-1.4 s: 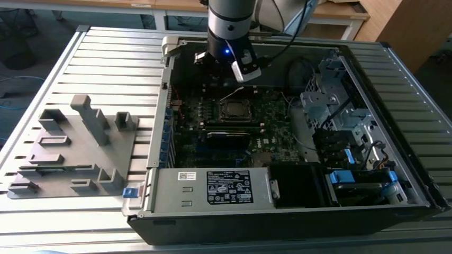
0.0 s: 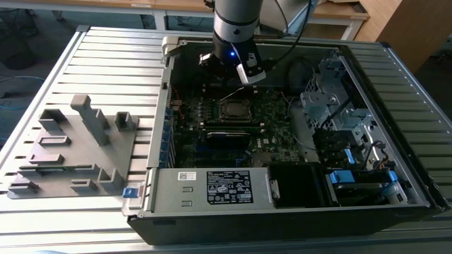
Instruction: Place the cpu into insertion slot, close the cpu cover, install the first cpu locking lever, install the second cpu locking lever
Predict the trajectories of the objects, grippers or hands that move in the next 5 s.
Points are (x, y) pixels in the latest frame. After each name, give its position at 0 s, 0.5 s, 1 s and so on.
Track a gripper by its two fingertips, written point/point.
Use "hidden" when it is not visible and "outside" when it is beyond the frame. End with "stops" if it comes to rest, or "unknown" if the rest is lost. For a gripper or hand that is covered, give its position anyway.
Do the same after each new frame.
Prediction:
gripper: (227, 86)/(227, 86) (228, 87)/(228, 87) (229, 89)/(229, 89) (231, 89)/(231, 89) (232, 89)/(232, 89) stops

